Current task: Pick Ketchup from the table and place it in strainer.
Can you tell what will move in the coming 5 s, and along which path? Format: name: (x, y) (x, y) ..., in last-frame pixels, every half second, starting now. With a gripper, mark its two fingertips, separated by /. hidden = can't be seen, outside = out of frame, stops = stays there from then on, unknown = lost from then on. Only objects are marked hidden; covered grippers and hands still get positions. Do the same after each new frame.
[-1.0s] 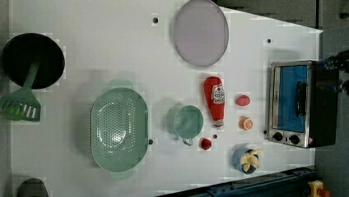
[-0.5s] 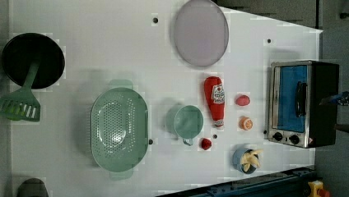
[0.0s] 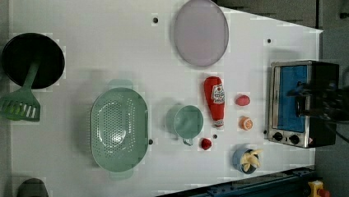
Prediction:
red ketchup bottle: (215, 100) (215, 100) (215, 100) (215, 100) (214, 100) (230, 98) (232, 101) (197, 114) (162, 127) (123, 130) (118, 129)
black robot gripper: (287, 94)/(302, 113) (242, 96)/(261, 102) (225, 95)/(243, 97) (211, 102)/(228, 102) (205, 104)/(219, 103) (219, 101)/(235, 101) (219, 105)/(237, 106) (183, 118)/(203, 119) (147, 130)/(168, 133) (121, 133)/(145, 136) (141, 126)/(164, 129)

